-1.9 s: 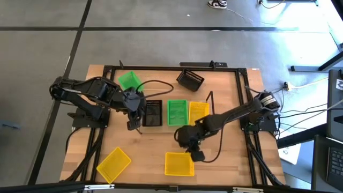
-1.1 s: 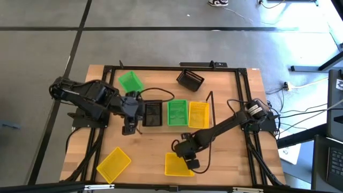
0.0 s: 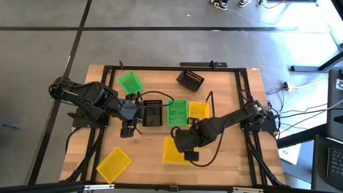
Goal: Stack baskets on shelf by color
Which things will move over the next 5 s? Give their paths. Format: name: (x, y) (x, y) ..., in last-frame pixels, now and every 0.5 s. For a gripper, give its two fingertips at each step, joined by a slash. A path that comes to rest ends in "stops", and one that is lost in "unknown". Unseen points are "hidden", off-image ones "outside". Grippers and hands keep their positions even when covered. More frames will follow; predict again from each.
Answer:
yellow plastic basket: (179, 151) (182, 124) (184, 97) (190, 84) (195, 92) (193, 98) (197, 104) (201, 109) (200, 111) stops
robot's left gripper: (143, 119)/(142, 122) (145, 115)/(145, 118) (147, 101)/(147, 104) (146, 94)/(145, 97) (143, 88)/(143, 91) stops
robot's right gripper: (187, 141)/(187, 141) (189, 119)/(189, 119) (194, 90)/(194, 90) (199, 83)/(199, 83) (208, 94)/(208, 94) (201, 106)/(201, 106) (207, 114)/(207, 114) (209, 115)/(209, 115) (207, 117)/(209, 117) (207, 117)/(209, 117) (207, 114)/(208, 115)

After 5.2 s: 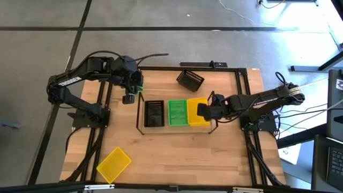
robot's left gripper: (143, 87)/(143, 89) (143, 86)/(143, 89) (143, 86)/(143, 89) (136, 89)/(136, 92) (125, 93)/(128, 94) (119, 110)/(122, 110) (110, 122)/(112, 123) (116, 101)/(119, 101) (116, 95)/(118, 94) (122, 90)/(124, 89) (121, 90)/(123, 88)
robot's right gripper: (206, 113)/(208, 113) (206, 110)/(207, 110) (204, 104)/(205, 104) (202, 99)/(204, 98) (218, 72)/(220, 71) (228, 69)/(229, 68) (225, 74)/(226, 72) (224, 71)/(225, 70) stops

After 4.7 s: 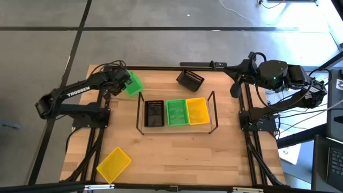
green plastic basket: (131, 83) (131, 83) (131, 83) (131, 83) (131, 82) (132, 77) (139, 60) (159, 70) (173, 98) (176, 109) (174, 110)
robot's left gripper: (121, 90)/(123, 89) (121, 90)/(123, 88) (122, 88)/(124, 87) (123, 88)/(124, 87) (123, 89)/(125, 88) (125, 82)/(125, 82) (129, 56)/(129, 56) (154, 73)/(154, 73) (171, 108)/(171, 108) (170, 110)/(170, 110) (166, 111)/(166, 111)

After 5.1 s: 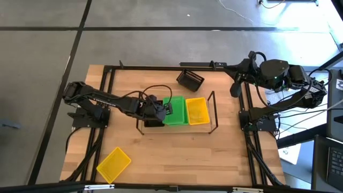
robot's left gripper: (166, 111)/(166, 111) (166, 112)/(166, 112) (166, 112)/(168, 112) (170, 110)/(171, 110) (170, 109)/(171, 109) (170, 107)/(171, 107) (172, 102)/(174, 102) (159, 97)/(160, 98) (130, 128)/(131, 129) (116, 149)/(116, 150) (116, 146)/(116, 147)
robot's right gripper: (222, 69)/(223, 67) (222, 69)/(223, 67) (222, 69)/(223, 67) (222, 69)/(223, 67) (222, 69)/(223, 67) (222, 69)/(223, 67) (222, 69)/(223, 67) (218, 74)/(219, 72) (211, 74)/(212, 72) (211, 70)/(212, 68) (211, 70)/(212, 68)

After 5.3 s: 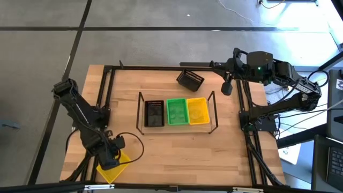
yellow plastic basket: (114, 165) (114, 165) (111, 163) (113, 166) (113, 167) (114, 168) (115, 169) (119, 170) (125, 172) (136, 156) (148, 116)
robot's left gripper: (117, 151)/(117, 153) (115, 149)/(116, 150) (115, 150)/(116, 152) (116, 152)/(116, 153) (116, 153)/(117, 155) (117, 154)/(117, 156) (118, 156)/(118, 157) (122, 158)/(123, 159) (130, 158)/(130, 158) (141, 148)/(141, 148) (151, 101)/(151, 101)

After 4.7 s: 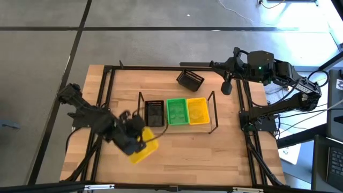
yellow plastic basket: (141, 144) (153, 96) (162, 80) (166, 72) (167, 71) (170, 74) (172, 77) (173, 79) (174, 81) (174, 81) (199, 99)
robot's left gripper: (145, 131)/(145, 131) (153, 83)/(153, 83) (162, 62)/(162, 62) (163, 57)/(163, 57) (165, 57)/(165, 57) (167, 62)/(167, 62) (169, 65)/(169, 65) (168, 64)/(169, 66) (169, 68)/(171, 71) (164, 73)/(167, 76) (156, 73)/(158, 76)
robot's right gripper: (211, 69)/(211, 67) (210, 68)/(211, 66) (202, 69)/(202, 68) (186, 71)/(188, 67) (178, 74)/(180, 69) (177, 70)/(179, 66) (178, 69)/(178, 68) (178, 68)/(178, 68) (180, 68)/(180, 68) (181, 68)/(181, 68) (200, 85)/(200, 85)

